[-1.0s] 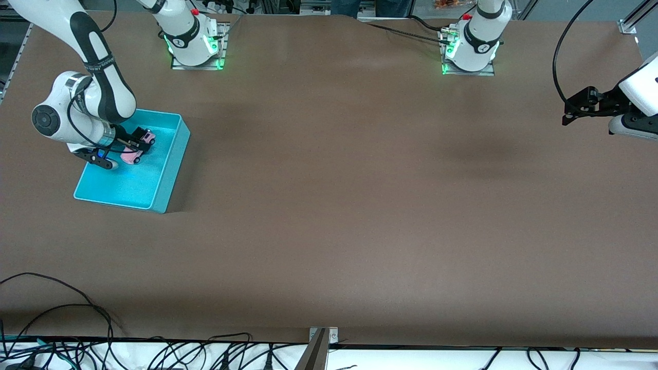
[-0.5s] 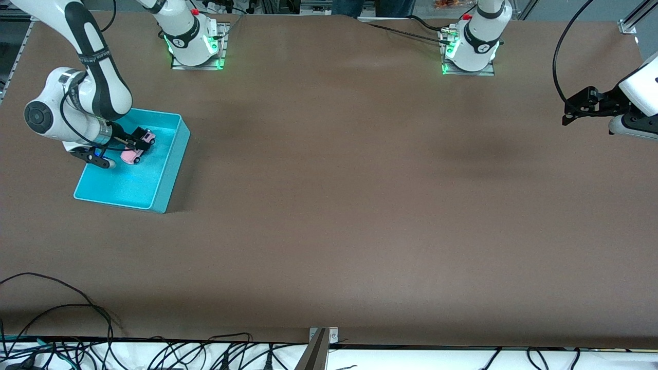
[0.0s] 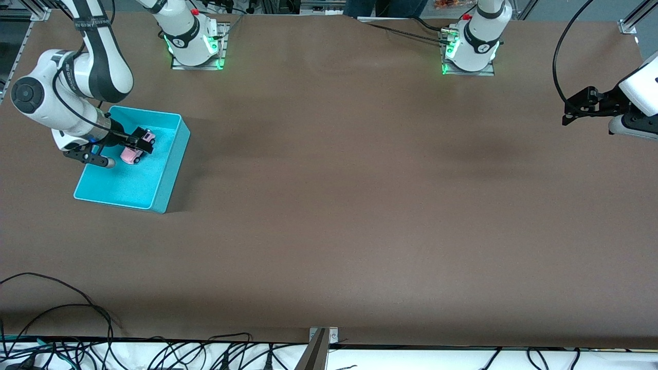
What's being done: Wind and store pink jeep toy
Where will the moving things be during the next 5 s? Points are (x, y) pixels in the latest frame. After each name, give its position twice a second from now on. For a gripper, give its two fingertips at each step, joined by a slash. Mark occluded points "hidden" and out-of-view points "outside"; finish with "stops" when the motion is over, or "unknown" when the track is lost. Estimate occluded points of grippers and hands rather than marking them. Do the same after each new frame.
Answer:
robot's right gripper: (124, 145)/(150, 152) (101, 143)/(130, 149) (86, 130)/(118, 135) (63, 112)/(99, 116) (49, 109)/(89, 113) (27, 102)/(69, 106) (29, 102)/(71, 105) (32, 102)/(75, 105) stops

